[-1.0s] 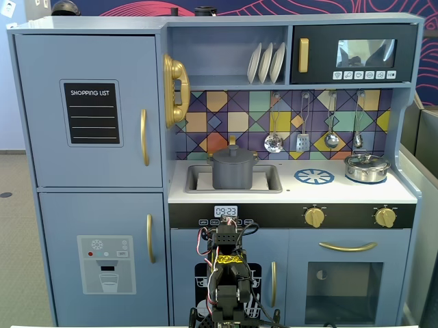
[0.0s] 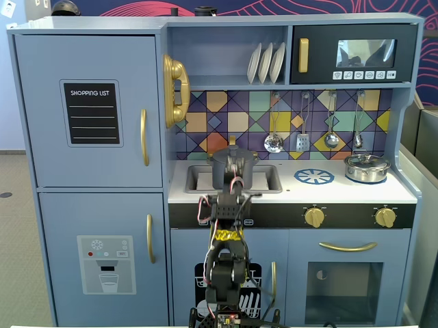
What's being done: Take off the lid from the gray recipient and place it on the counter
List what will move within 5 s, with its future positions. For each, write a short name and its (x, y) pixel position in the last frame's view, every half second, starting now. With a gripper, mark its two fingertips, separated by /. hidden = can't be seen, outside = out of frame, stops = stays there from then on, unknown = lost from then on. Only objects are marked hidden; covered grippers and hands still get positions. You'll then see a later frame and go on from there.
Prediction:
gray pot lid: (233, 155) (233, 155) (233, 155) (233, 155) (233, 155) (252, 151) (283, 151) (308, 176) (308, 182) (307, 186) (307, 186)
black robot gripper: (231, 178)/(239, 178) (226, 158)/(242, 158) (223, 151)/(243, 151) (225, 149)/(240, 149) (228, 148)/(237, 148) (247, 144)/(255, 145) (279, 144)/(286, 146) (304, 169)/(311, 171) (303, 174)/(312, 178) (291, 176)/(302, 180) (261, 172)/(275, 176)

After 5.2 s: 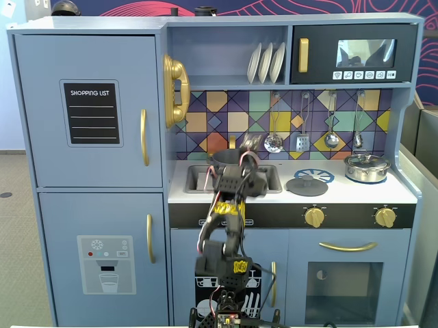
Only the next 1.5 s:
black robot gripper: (248, 171)/(265, 174) (233, 216)/(241, 218) (227, 231)/(233, 232) (229, 232)/(234, 232)

